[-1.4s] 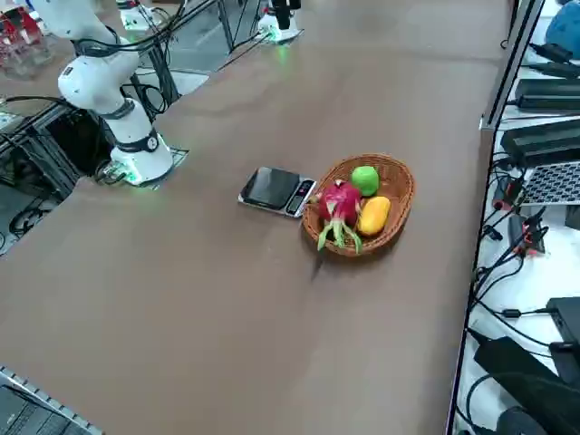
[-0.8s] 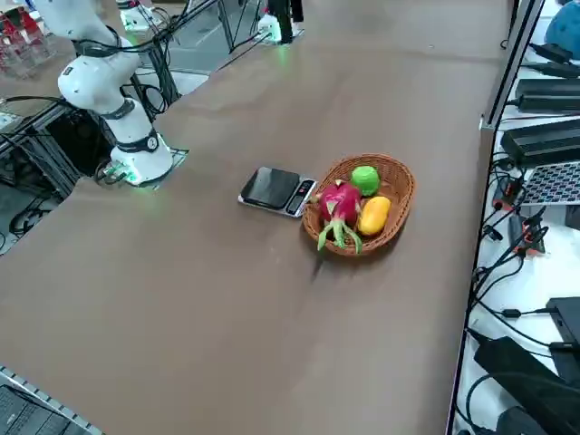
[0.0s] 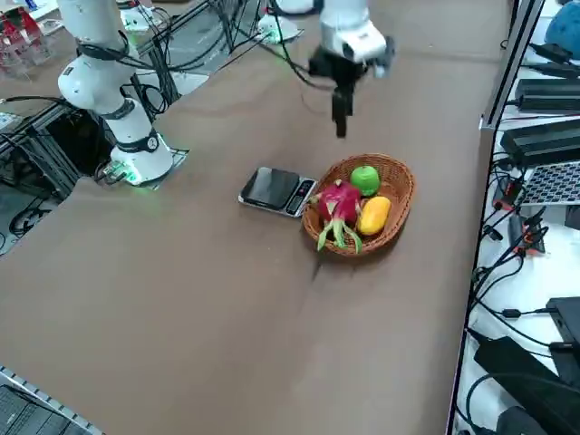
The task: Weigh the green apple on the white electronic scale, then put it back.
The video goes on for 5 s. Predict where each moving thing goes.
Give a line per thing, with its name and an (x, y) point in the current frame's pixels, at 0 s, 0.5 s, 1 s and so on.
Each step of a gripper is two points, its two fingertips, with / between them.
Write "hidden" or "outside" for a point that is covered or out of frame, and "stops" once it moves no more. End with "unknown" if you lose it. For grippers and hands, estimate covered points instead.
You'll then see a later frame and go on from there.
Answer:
green apple: (364, 180) (364, 180) (364, 180) (364, 180) (364, 180) (364, 180) (362, 165) (360, 150) (339, 151) (311, 159) (284, 166)
gripper: (341, 136)/(348, 114) (356, 163)/(358, 141) (363, 174)/(362, 153) (368, 183)/(364, 162) (370, 189)/(365, 168) (368, 193)/(364, 174) (369, 192)/(366, 177) (367, 167)/(364, 152) (335, 145)/(334, 130) (296, 161)/(298, 146) (284, 178)/(286, 163)

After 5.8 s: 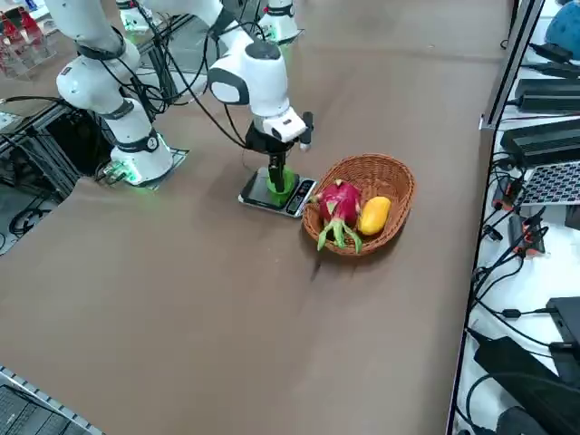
gripper: (280, 191)/(283, 175) (280, 192)/(282, 177) (279, 192)/(282, 176) (277, 193)/(280, 173) (284, 188)/(287, 166) (294, 164)/(297, 141) (299, 126)/(305, 104) (285, 88)/(295, 67) (275, 69)/(286, 49) (276, 89)/(287, 68) (286, 144)/(291, 122)

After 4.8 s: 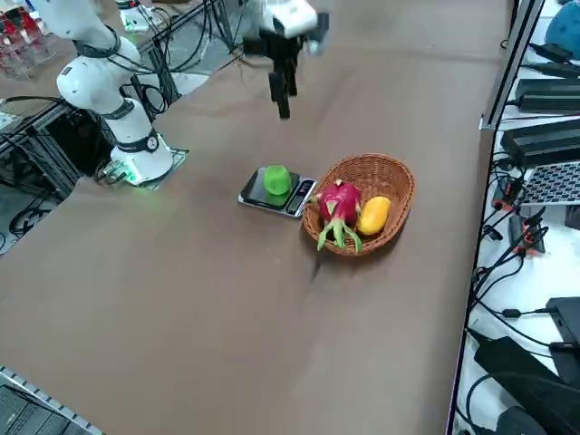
green apple: (277, 179) (277, 179) (277, 179) (277, 179) (276, 179) (276, 179) (276, 179) (289, 166) (308, 154) (334, 159) (360, 165)
gripper: (285, 118)/(292, 96) (284, 159)/(287, 137) (284, 172)/(284, 150) (281, 181)/(280, 159) (279, 185)/(278, 164) (278, 190)/(276, 169) (279, 189)/(277, 173) (288, 182)/(287, 167) (314, 159)/(312, 144) (352, 169)/(348, 153) (370, 174)/(365, 159)

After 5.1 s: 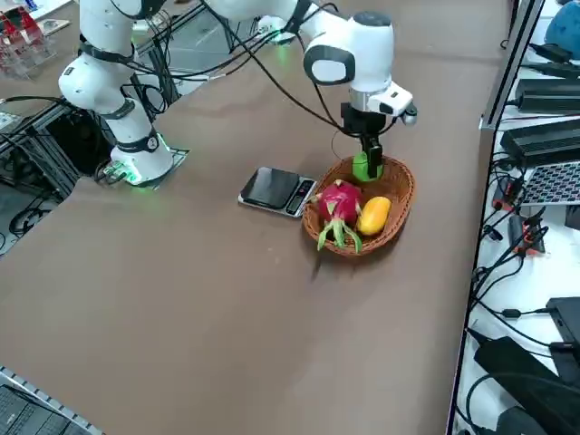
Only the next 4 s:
green apple: (367, 167) (366, 171) (365, 176) stops
gripper: (372, 176)/(367, 161) (371, 185)/(366, 170) (369, 188)/(364, 172) (375, 181)/(368, 160) (377, 135)/(371, 115) (343, 79)/(347, 59) (306, 38)/(316, 19) (273, 30)/(288, 12) (260, 33)/(278, 14)

